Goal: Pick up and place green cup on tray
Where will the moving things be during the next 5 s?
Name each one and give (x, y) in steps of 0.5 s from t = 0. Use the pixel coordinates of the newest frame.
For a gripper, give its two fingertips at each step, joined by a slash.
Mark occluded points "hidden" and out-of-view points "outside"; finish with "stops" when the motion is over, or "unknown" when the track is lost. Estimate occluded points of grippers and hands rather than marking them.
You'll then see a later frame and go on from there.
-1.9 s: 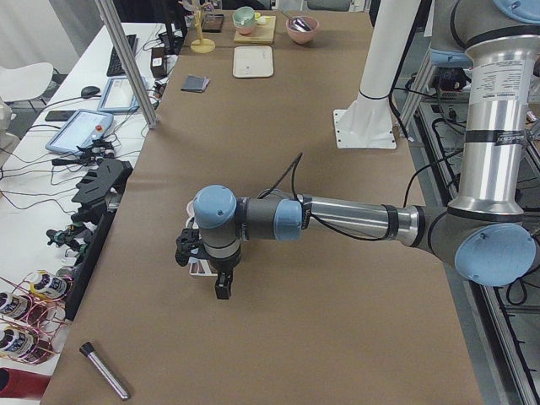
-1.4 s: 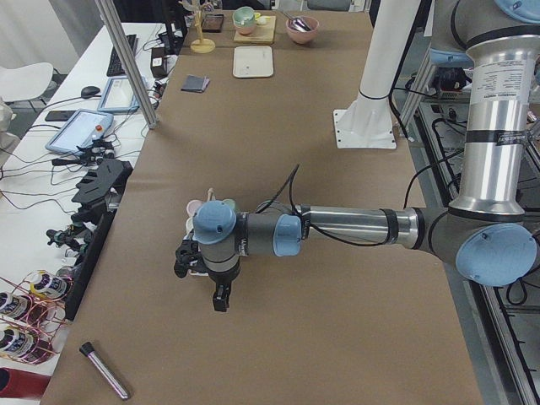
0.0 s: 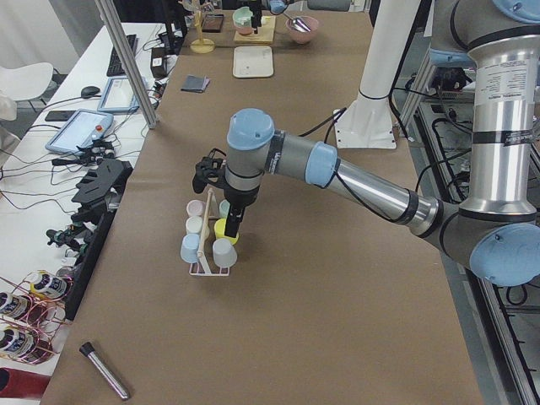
cream rectangular tray: (253, 62) (253, 62) (253, 62) (253, 62) (252, 62) (251, 62) (247, 62) (243, 62) (238, 62) (235, 82) (241, 101)
robot's left gripper: (231, 238)/(240, 210) (240, 189)/(248, 167) (243, 169)/(262, 158) (236, 164)/(260, 169) (234, 166)/(254, 181) (248, 174)/(263, 193) (256, 176)/(267, 197) (256, 183)/(263, 204) (255, 190)/(260, 210) (248, 199)/(254, 219) (244, 201)/(250, 221)
robot's right gripper: (259, 35)/(263, 28) (260, 44)/(263, 38) (261, 49)/(263, 42) (261, 50)/(262, 46) (261, 51)/(262, 48) (262, 50)/(262, 49) (261, 49)/(262, 49) (257, 46)/(257, 46) (252, 46)/(253, 45) (248, 60)/(249, 60) (252, 83)/(252, 82)

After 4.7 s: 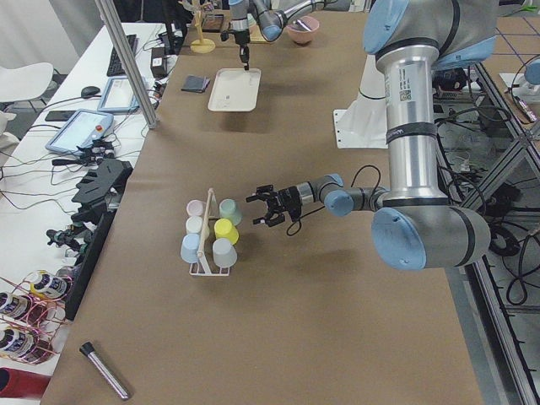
green cup: (229, 212) (229, 212) (229, 212) (229, 212) (229, 212) (229, 212) (229, 211) (227, 211) (226, 210) (226, 205) (227, 201)
cream rectangular tray: (235, 89) (245, 108) (255, 125) (261, 129) (266, 134) (272, 138) stops
robot's left gripper: (246, 201)/(252, 221) (243, 201)/(249, 220) (238, 201)/(245, 221) (234, 202)/(241, 222) (228, 202)/(236, 222) (224, 204)/(232, 224) (221, 204)/(229, 224) (218, 205)/(225, 223) (216, 208)/(222, 222) (216, 202)/(222, 217) (217, 195)/(223, 211)
robot's right gripper: (249, 70)/(249, 69) (257, 91)/(257, 90) (274, 107)/(274, 107) (280, 112)/(280, 112) (280, 111)/(280, 111) (266, 99)/(268, 94) (260, 72)/(260, 67) (261, 46)/(261, 41) (265, 30)/(267, 24) (270, 19)/(271, 13) (271, 14)/(273, 8)

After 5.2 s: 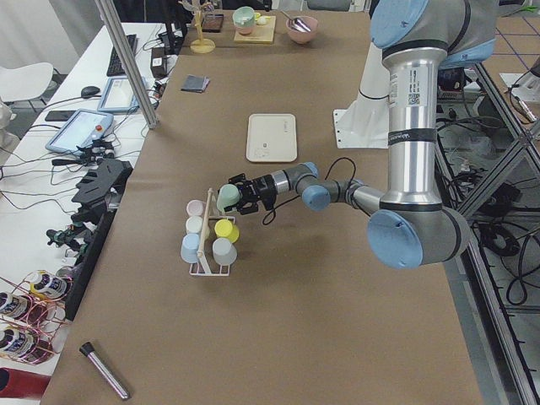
green cup: (227, 198) (233, 184) (239, 170) (244, 157) (249, 144) (253, 132) (257, 119) (260, 120) (263, 121) stops
robot's left gripper: (219, 189)/(224, 205) (222, 172)/(225, 190) (225, 157)/(230, 174) (233, 149)/(243, 158) (243, 141)/(256, 141) (243, 124)/(256, 121) (250, 121)/(263, 116) (258, 124)/(270, 118) stops

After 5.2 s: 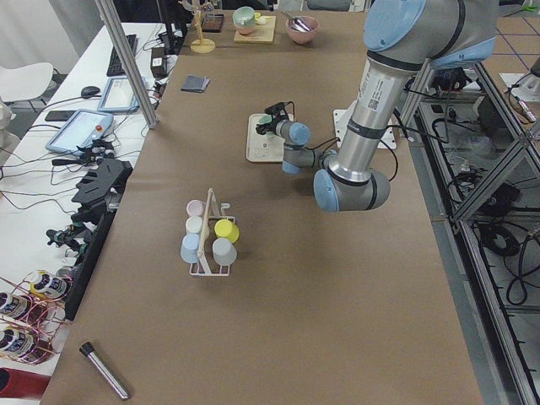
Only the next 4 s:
robot's left gripper: (258, 127)/(274, 119) (259, 127)/(275, 120) (268, 130)/(285, 122) (271, 115)/(289, 107) (241, 97)/(258, 90) (192, 117)/(209, 107) (172, 215)/(180, 191) (207, 289)/(208, 259) (228, 309)/(227, 278)

